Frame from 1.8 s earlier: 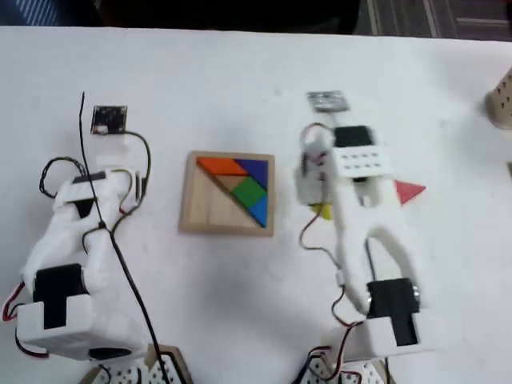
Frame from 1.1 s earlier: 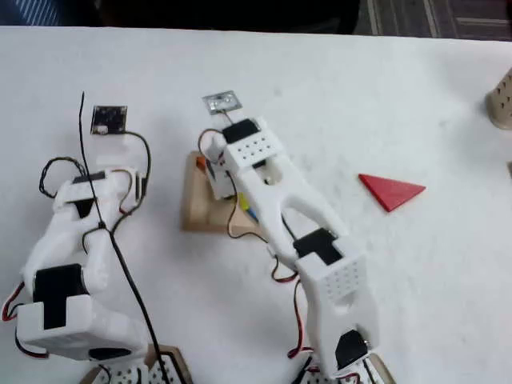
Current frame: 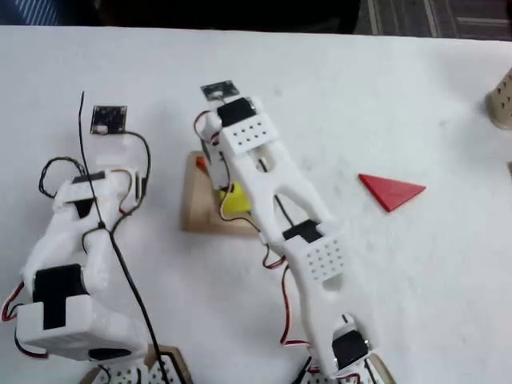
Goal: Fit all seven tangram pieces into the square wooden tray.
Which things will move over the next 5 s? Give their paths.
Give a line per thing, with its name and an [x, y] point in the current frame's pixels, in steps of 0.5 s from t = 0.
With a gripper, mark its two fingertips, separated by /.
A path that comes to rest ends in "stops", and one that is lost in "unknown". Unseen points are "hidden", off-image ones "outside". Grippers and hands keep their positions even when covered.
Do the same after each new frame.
large yellow triangle: [239, 199] [234, 202] [230, 205] [225, 208] [225, 208] [231, 210] [231, 210] [233, 212] [235, 214] [232, 215] [223, 215]
left gripper: [120, 190]/[130, 190] [120, 190]/[130, 190] [120, 190]/[130, 190] [120, 190]/[130, 190] [147, 186]/[158, 186] [207, 205]/[216, 208] [199, 200]/[208, 203] [204, 200]/[212, 203] [208, 199]/[217, 203] [208, 198]/[216, 201] [201, 194]/[210, 197]
right gripper: [231, 190]/[253, 184] [240, 194]/[260, 189] [249, 198]/[267, 195] [258, 202]/[274, 200] [316, 185]/[332, 185] [316, 185]/[332, 185] [316, 185]/[332, 185] [316, 185]/[332, 185] [316, 185]/[332, 185] [314, 185]/[330, 185] [310, 187]/[326, 186]

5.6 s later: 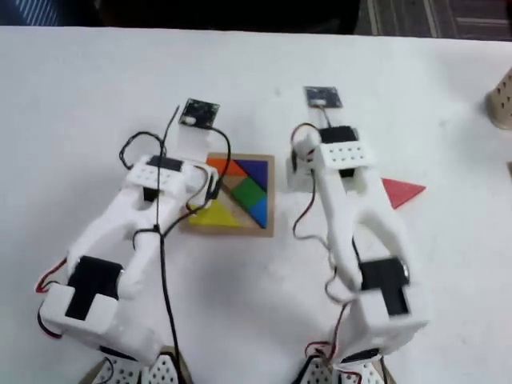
large yellow triangle: [213, 214] [205, 209] [204, 208] [205, 209] [211, 209] [216, 209] [216, 208] [217, 205] [216, 205] stops
left gripper: [193, 190]/[202, 193] [174, 184]/[184, 186] [96, 169]/[106, 166] [91, 170]/[102, 166] stops
right gripper: [305, 188]/[321, 187] [255, 238]/[266, 228] [233, 238]/[244, 227] [207, 230]/[218, 220] [198, 228]/[208, 218] [198, 230]/[207, 219] [199, 229]/[209, 219] [203, 227]/[212, 216] [201, 228]/[211, 218] [198, 228]/[208, 218] [195, 228]/[205, 218]

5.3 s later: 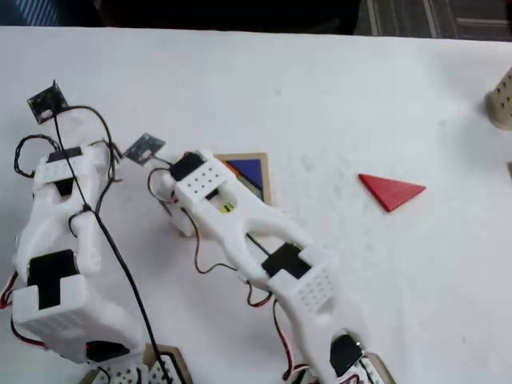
square wooden tray: [226, 194] [226, 194] [226, 194] [224, 194] [220, 191] [216, 188] [220, 181] [228, 170] [236, 172] [253, 186] [276, 204]
large yellow triangle: [213, 202] [213, 199] [209, 196] [208, 195] [204, 188] [199, 181] [202, 176] [211, 166] [217, 171] [233, 188] [258, 209]
orange parallelogram: [216, 168] [216, 168] [216, 168] [216, 167] [217, 164] [220, 160] [221, 154] [224, 143] [228, 146] [240, 162] [257, 182]
purple triangle: [250, 169] [250, 169] [250, 169] [251, 169] [252, 172] [252, 175] [255, 166] hidden hidden hidden [288, 174]
green square: [246, 191] [246, 191] [246, 191] [244, 192] [238, 193] [235, 194] [239, 186] hidden hidden hidden hidden
small blue triangle: [258, 209] hidden [258, 209] [255, 211] [244, 214] [236, 216] [236, 215] [266, 181] hidden hidden [314, 203]
left gripper: [91, 170]/[102, 166] [91, 170]/[102, 166] [91, 170]/[102, 166] [91, 170]/[102, 166] [91, 170]/[102, 166] [91, 170]/[102, 166] [92, 168]/[103, 164] [110, 160]/[120, 158] [125, 154]/[135, 152] stops
right gripper: [193, 228]/[203, 218] [199, 227]/[209, 217] [195, 226]/[205, 217] [195, 220]/[205, 211] [205, 207]/[216, 198] [214, 198]/[225, 190] [212, 202]/[223, 193] [224, 199]/[235, 190] [239, 200]/[250, 191] [262, 205]/[272, 195] [294, 208]/[304, 197]

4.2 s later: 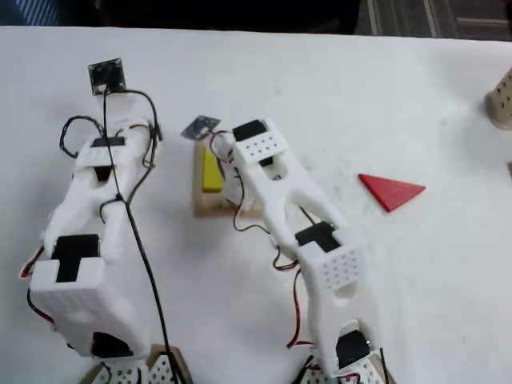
square wooden tray: [238, 176] [262, 193] [281, 206] [279, 202] [276, 190] [275, 181] [270, 164] stops
large yellow triangle: [218, 176] [243, 196] [262, 212] [260, 208] [258, 196] [262, 188] [265, 177] stops
orange parallelogram: [230, 150] [246, 170] [260, 186] [258, 182] [253, 171] [254, 166] [248, 157] [245, 157] stops
purple triangle: hidden hidden [288, 173] [286, 169] [280, 157] [275, 146] [263, 133] [256, 133] stops
green square: hidden hidden hidden hidden hidden [289, 164] [276, 146] [275, 143] stops
small brown triangle: hidden hidden [276, 194] [275, 190] [271, 178] [271, 169] [265, 157] [261, 155] stops
left gripper: [127, 152]/[138, 150] [127, 152]/[138, 150] [135, 153]/[145, 152] [173, 156]/[184, 157] [215, 174]/[225, 178] [221, 173]/[230, 177] [222, 183]/[230, 188] [230, 193]/[237, 199] [228, 197]/[235, 203] [201, 190]/[210, 194] [178, 172]/[188, 174]
right gripper: [242, 204]/[253, 194] [275, 206]/[285, 196] [299, 209]/[310, 199] [293, 212]/[307, 208] [291, 201]/[306, 199] [300, 185]/[315, 185] [295, 166]/[310, 166] [291, 166]/[306, 165] [294, 154]/[309, 154] [300, 149]/[316, 151] [292, 173]/[308, 173]

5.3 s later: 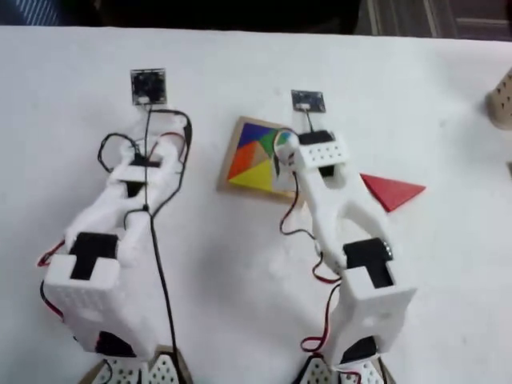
square wooden tray: [270, 162] [278, 177] [303, 210] [294, 211] [285, 211] stops
large yellow triangle: [263, 176] [263, 190] [300, 229] [293, 229] [286, 230] [282, 230] [282, 230] [290, 226] [299, 221] [299, 221] [300, 225]
orange parallelogram: [242, 160] [249, 170] [274, 214] [267, 216] [259, 217] stops
purple triangle: [254, 133] [263, 145] [278, 182] [268, 184] [259, 185] stops
green square: [274, 142] [284, 158] [304, 190] hidden hidden hidden hidden [280, 191] stops
small blue triangle: [295, 141] hidden [321, 182] hidden hidden hidden hidden hidden [297, 180] hidden [297, 180]
small brown triangle: [260, 154] [267, 168] [291, 206] [283, 206] [275, 207] [270, 207] stops
left gripper: [161, 158]/[171, 158] [161, 157]/[171, 158] [161, 157]/[171, 158] [161, 157]/[171, 158] [161, 157]/[171, 158] [168, 161]/[178, 162] [187, 172]/[196, 174] [206, 183]/[216, 186] [224, 194]/[233, 198] stops
right gripper: [286, 190]/[302, 190] [288, 214]/[302, 210] [332, 240]/[346, 236] [312, 229]/[326, 225] [293, 218]/[307, 214] [281, 211]/[296, 208] [281, 212]/[296, 209] [294, 207]/[309, 206] [305, 198]/[320, 198] [294, 193]/[309, 194] [299, 215]/[314, 214]

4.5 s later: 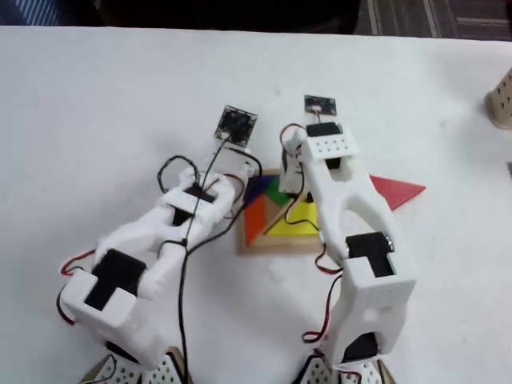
square wooden tray: [282, 210] [281, 210] [281, 211] [280, 211] [279, 211] [279, 211] [280, 211] [289, 204] stops
large yellow triangle: [299, 221] [300, 225] [294, 228] [290, 228] [290, 227] [290, 226] [293, 228] [303, 222] [306, 221] stops
orange parallelogram: [255, 218] [255, 218] [255, 218] [255, 218] [255, 219] [255, 219] [256, 220] [263, 214] stops
purple triangle: [255, 186] [255, 186] [255, 186] [255, 186] [255, 186] [255, 186] [255, 186] [262, 180] stops
green square: [281, 190] [280, 190] [280, 190] [280, 191] [280, 193] [281, 195] [279, 198] hidden [293, 197] stops
small brown triangle: [270, 207] [270, 207] [270, 207] [270, 208] [271, 209] [271, 211] [272, 214] [279, 208] [280, 206] hidden [282, 210]
right gripper: [294, 193]/[309, 194] [299, 215]/[314, 214] [293, 222]/[305, 215] [292, 210]/[302, 199] [296, 200]/[306, 188] [300, 195]/[310, 184] [301, 197]/[310, 186] [290, 201]/[301, 190] [283, 202]/[294, 192] [278, 209]/[289, 198] [282, 194]/[294, 185]

